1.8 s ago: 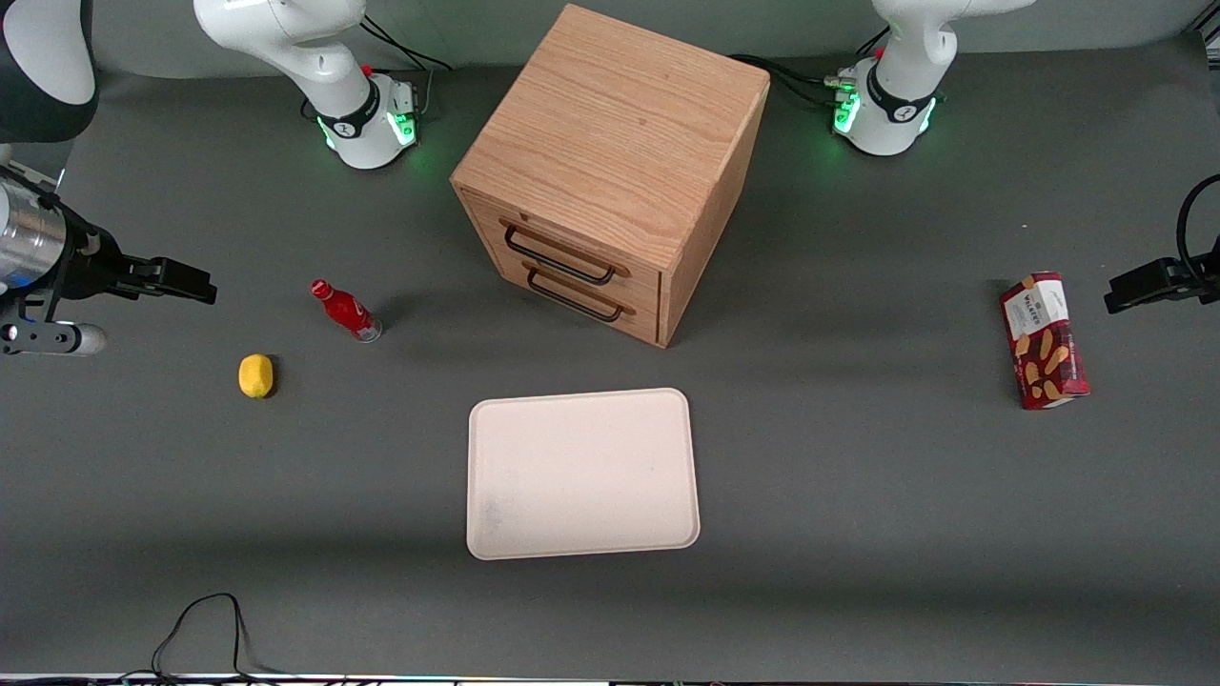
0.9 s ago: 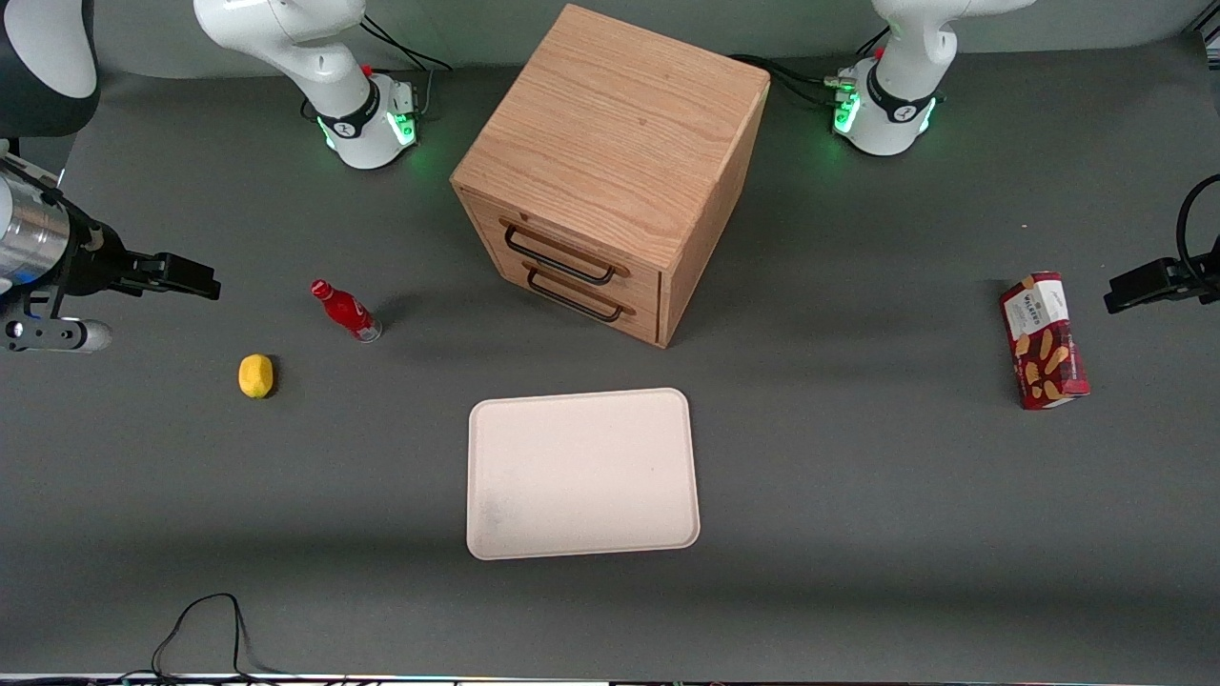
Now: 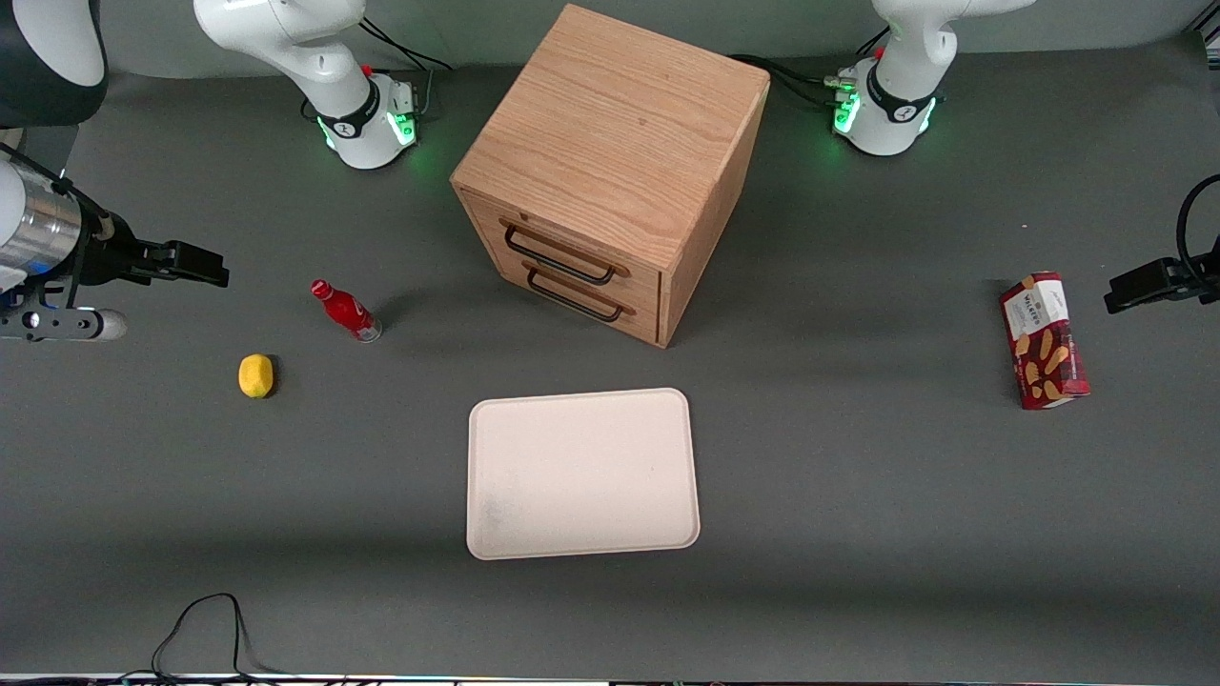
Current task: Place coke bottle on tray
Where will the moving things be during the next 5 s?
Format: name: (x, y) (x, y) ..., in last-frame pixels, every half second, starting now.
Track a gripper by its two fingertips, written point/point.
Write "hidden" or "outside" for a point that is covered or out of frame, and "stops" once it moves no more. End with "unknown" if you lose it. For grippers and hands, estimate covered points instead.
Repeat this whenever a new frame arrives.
gripper: (153, 276)/(223, 278) (165, 254)/(235, 254) (201, 245)/(266, 243) (226, 257)/(288, 255) (250, 276)/(308, 274) (265, 281)/(321, 277) (283, 288)/(337, 283) (295, 298)/(347, 292) (301, 299)/(350, 292) (320, 298)/(337, 295) (318, 298)/(336, 295)

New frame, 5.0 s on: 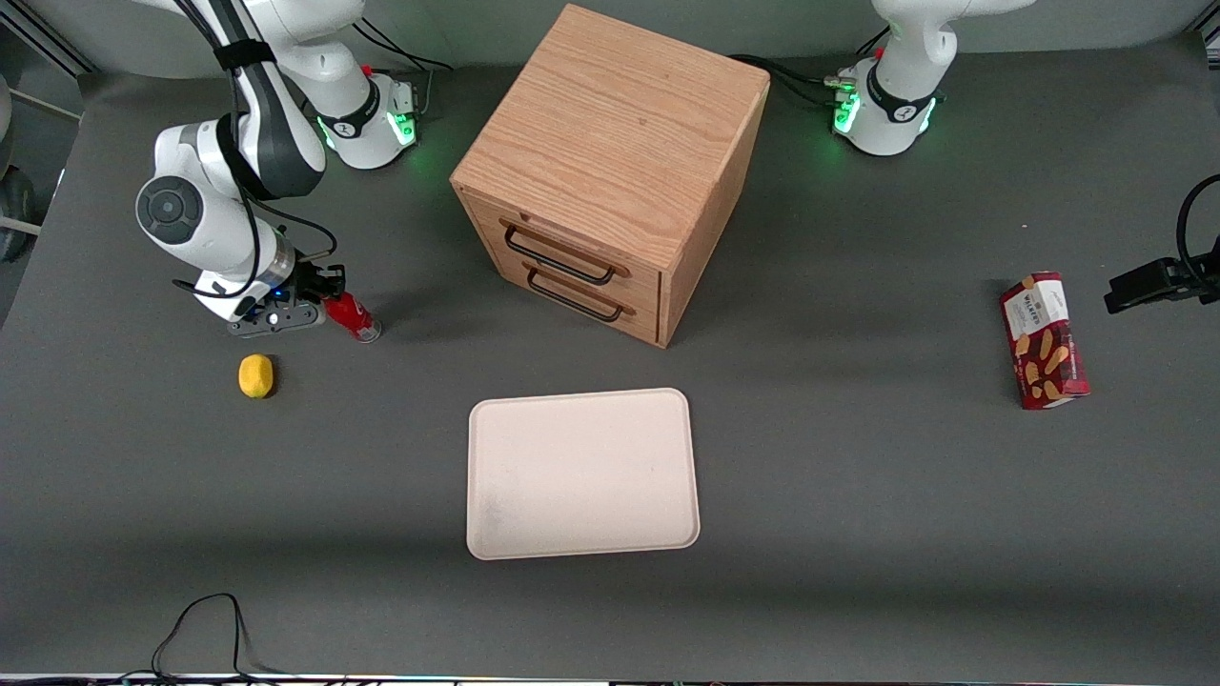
red coke bottle: (345, 311) (303, 305) (262, 303) (235, 319) (288, 373) (386, 440) (442, 485) (462, 495) (482, 504) (488, 509) (489, 511)
gripper: (319, 298)/(336, 295) (277, 291)/(296, 289) (210, 275)/(233, 272) (181, 295)/(206, 294) (235, 361)/(259, 358) (353, 438)/(375, 434) (413, 474)/(433, 472) (447, 481)/(467, 480) (456, 489)/(475, 488) (459, 494)/(480, 494) (440, 495)/(498, 494)

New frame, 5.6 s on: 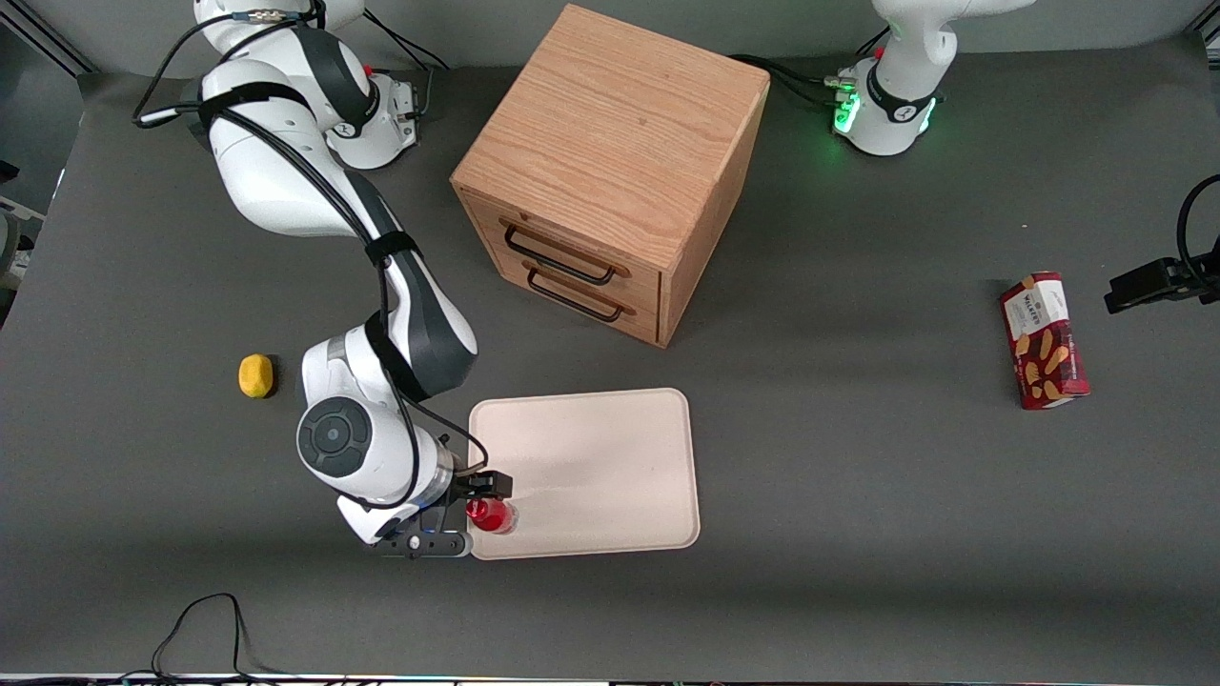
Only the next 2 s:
gripper: (440, 495)/(498, 495) (415, 464)/(476, 464) (280, 401)/(343, 401) (218, 316)/(279, 317) (175, 286)/(238, 289)

